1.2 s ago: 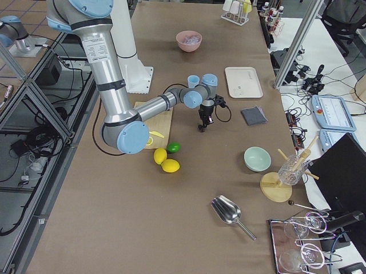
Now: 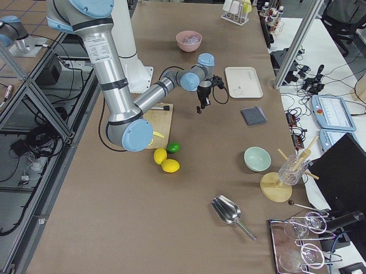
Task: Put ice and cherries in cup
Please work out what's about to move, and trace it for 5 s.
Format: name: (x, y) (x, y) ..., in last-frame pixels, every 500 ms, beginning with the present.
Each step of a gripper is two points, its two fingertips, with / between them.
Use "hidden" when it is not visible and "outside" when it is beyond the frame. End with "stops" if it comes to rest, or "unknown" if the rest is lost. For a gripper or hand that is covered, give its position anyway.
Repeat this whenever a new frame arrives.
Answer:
dark red cherries: (199, 110) (189, 83) (187, 73) (190, 74) (193, 75) hidden hidden hidden hidden hidden hidden
robot's left gripper: outside outside outside outside outside outside outside outside outside stops
robot's right gripper: (200, 103)/(200, 103) (192, 80)/(192, 80) (191, 70)/(191, 70) (195, 71)/(195, 71) (196, 74)/(196, 74) (194, 72)/(195, 77) (195, 70)/(197, 79) (206, 79)/(207, 88) (208, 90)/(210, 101) (202, 128)/(207, 142) (182, 168)/(184, 187)

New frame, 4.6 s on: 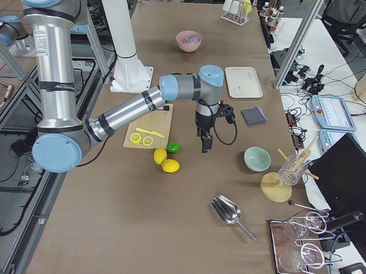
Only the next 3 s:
robot's right gripper: (199, 136)/(204, 151) (180, 173)/(181, 192) (176, 185)/(175, 205) (180, 184)/(179, 205) (180, 183)/(180, 204) stops

